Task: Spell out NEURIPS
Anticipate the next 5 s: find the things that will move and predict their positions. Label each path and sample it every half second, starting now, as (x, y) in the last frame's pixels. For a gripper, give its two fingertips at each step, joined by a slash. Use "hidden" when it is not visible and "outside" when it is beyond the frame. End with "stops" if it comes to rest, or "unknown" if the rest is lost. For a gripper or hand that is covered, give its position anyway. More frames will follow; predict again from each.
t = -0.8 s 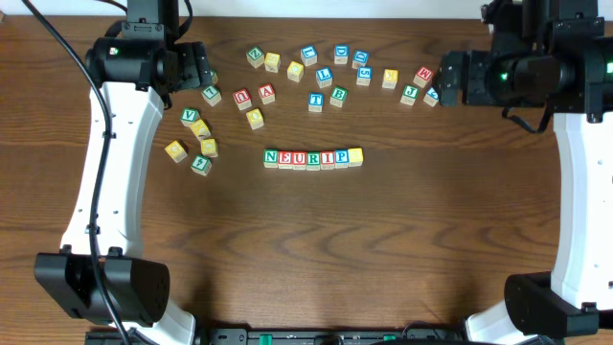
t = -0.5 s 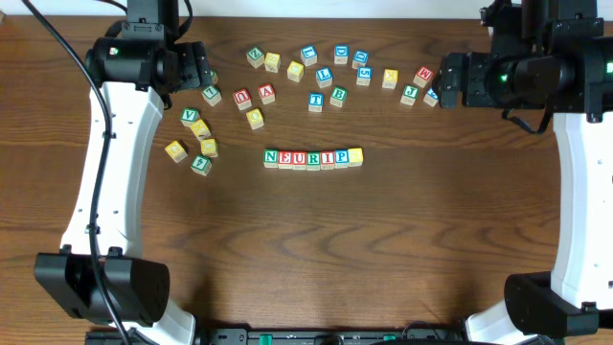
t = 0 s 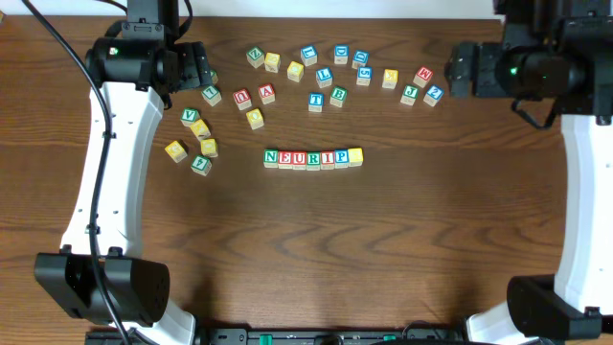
robot's left gripper: (141, 73)/(195, 67) (141, 73)/(195, 67) (141, 73)/(195, 67) (141, 73)/(195, 67) (141, 73)/(195, 67) (141, 73)/(195, 67) (141, 73)/(195, 67) (117, 55)/(176, 43) (126, 138)/(179, 126) (126, 195)/(177, 183) (132, 203)/(183, 192)
robot's right gripper: (450, 66)/(512, 66) (495, 58)/(565, 56) (485, 116)/(552, 112) (457, 176)/(515, 172) (447, 194)/(501, 190) stops

